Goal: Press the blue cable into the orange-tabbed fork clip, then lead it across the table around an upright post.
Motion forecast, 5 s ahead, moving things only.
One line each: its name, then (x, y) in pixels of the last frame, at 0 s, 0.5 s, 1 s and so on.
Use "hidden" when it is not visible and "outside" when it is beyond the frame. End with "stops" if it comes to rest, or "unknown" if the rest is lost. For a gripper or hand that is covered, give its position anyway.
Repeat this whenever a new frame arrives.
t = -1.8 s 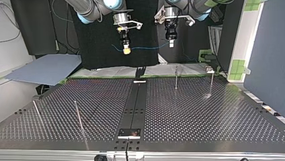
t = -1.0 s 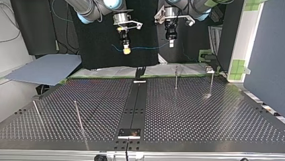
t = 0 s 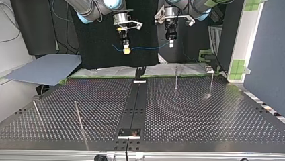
blue cable: (157, 48) (157, 48) (157, 48) (157, 48) (157, 48) (157, 48) (157, 48) (159, 45) (163, 38) (163, 39) (161, 45)
robot's left gripper: (172, 47) (172, 47) (172, 47) (172, 47) (172, 47) (171, 46) (171, 46) (172, 46) (181, 39) (186, 37) (183, 44)
robot's right gripper: (127, 51) (127, 51) (127, 51) (127, 51) (127, 51) (127, 51) (127, 51) (130, 46) (133, 37) (133, 39) (132, 48)

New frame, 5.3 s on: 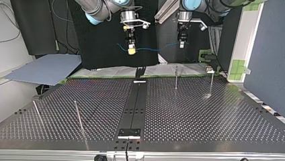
blue cable: (160, 49) (163, 57) (162, 56) (162, 56) (163, 58) (163, 63) (163, 64) (163, 66) stops
robot's left gripper: (182, 47) (180, 51) (180, 54) (179, 52) (181, 55) (180, 62) (181, 66) (183, 68) (185, 70) (186, 72) (187, 74)
robot's right gripper: (133, 52) (137, 56) (136, 58) (136, 60) (138, 63) (138, 67) (137, 69) (136, 69) (136, 69) (135, 70) (133, 70)

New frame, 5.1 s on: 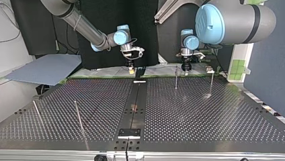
robot's left gripper: (187, 75) (188, 76) (189, 76) (188, 78) (187, 70) (185, 68) (187, 66) (187, 62) (186, 61) (185, 62) (185, 63)

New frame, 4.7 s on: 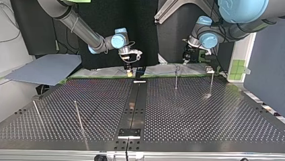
robot's left gripper: (185, 62) (184, 64) (183, 63) (183, 64) (183, 65) (182, 65) (182, 65) (177, 63) (169, 72) (161, 69) (159, 71)

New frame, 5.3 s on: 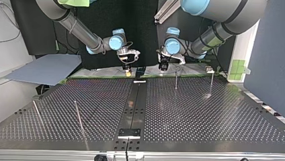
blue cable: (162, 73) (163, 73) (163, 74) (163, 74) (163, 74) (163, 74) (163, 73) (163, 74) (159, 77) (156, 80) (152, 85)
robot's left gripper: (162, 74) (164, 76) (165, 79) (163, 83) (163, 79) (163, 78) (163, 77) (165, 77) (164, 80) (162, 82) (159, 85)
robot's right gripper: (129, 73) (129, 73) (129, 73) (130, 73) (130, 73) (130, 73) (131, 73) (131, 73) (129, 74) (124, 80) (120, 87)

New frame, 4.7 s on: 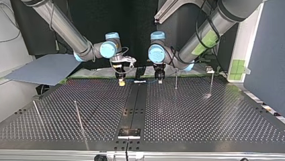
blue cable: (155, 81) (151, 89) (149, 99) (144, 109) (135, 114) (126, 120) (117, 124) (110, 124) (102, 124) (94, 118) (95, 119)
robot's left gripper: (160, 83) (159, 89) (160, 100) (163, 113) (158, 119) (147, 123) (133, 127) (119, 126) (109, 127) (99, 122) (99, 122)
robot's right gripper: (123, 82) (118, 91) (112, 100) (99, 109) (75, 112) (53, 114) (43, 115) (31, 118) (28, 119) (25, 116) (32, 111)

